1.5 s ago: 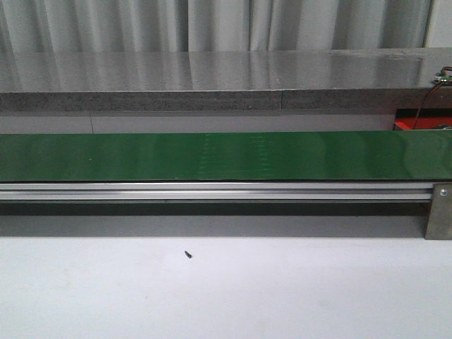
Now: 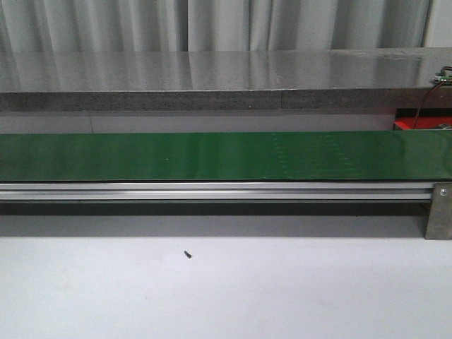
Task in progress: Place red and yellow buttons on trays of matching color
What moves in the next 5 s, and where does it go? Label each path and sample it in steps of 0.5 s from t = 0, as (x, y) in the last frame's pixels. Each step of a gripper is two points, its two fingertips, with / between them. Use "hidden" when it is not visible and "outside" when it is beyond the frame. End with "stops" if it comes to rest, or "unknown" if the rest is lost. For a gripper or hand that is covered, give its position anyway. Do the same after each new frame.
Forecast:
red push button with black and blue base: hidden hidden hidden hidden hidden (35, 133) (49, 133) (75, 132) (103, 132) (131, 132) (160, 132)

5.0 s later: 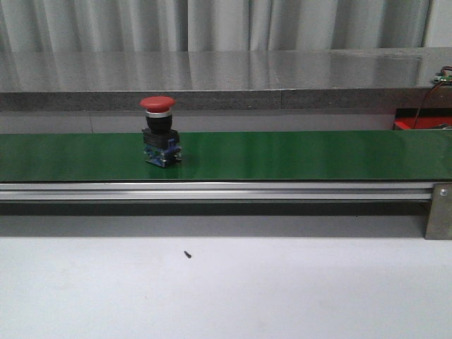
red push button with black and blue base: (160, 132) (189, 131) (214, 131) (242, 131) (271, 131) (299, 131) (329, 131) (358, 130) (383, 130) hidden hidden
red push button with yellow tab: hidden hidden hidden hidden (7, 126) (30, 125) (55, 125) (81, 124) (108, 124) (135, 124) (161, 124)
robot's right gripper: outside outside outside outside outside outside outside outside (386, 98)/(433, 99) (398, 133)/(424, 131) outside

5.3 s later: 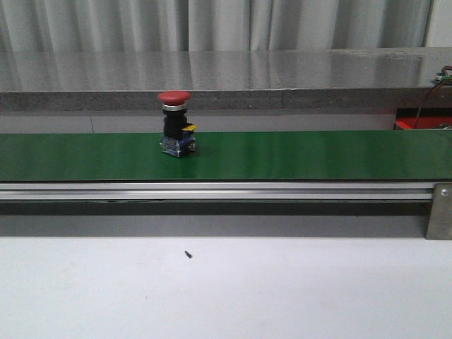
red push button with yellow tab: (177, 124) (201, 124) (228, 124) (253, 124) (281, 123) (309, 123) (335, 123) (364, 122) (416, 76) hidden hidden
robot's right gripper: outside outside outside outside (437, 31)/outside (346, 75)/(376, 73) (332, 113)/(360, 107) (348, 126)/(368, 120) (400, 78)/(423, 74) outside outside

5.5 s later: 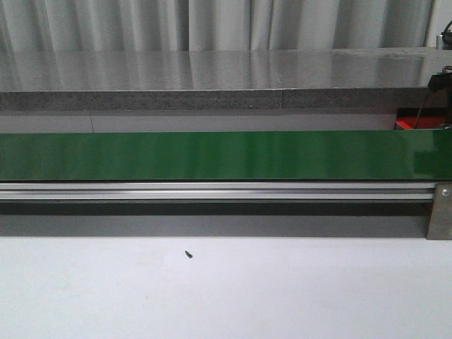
robot's right gripper: outside (451, 132)/outside outside outside outside outside stops

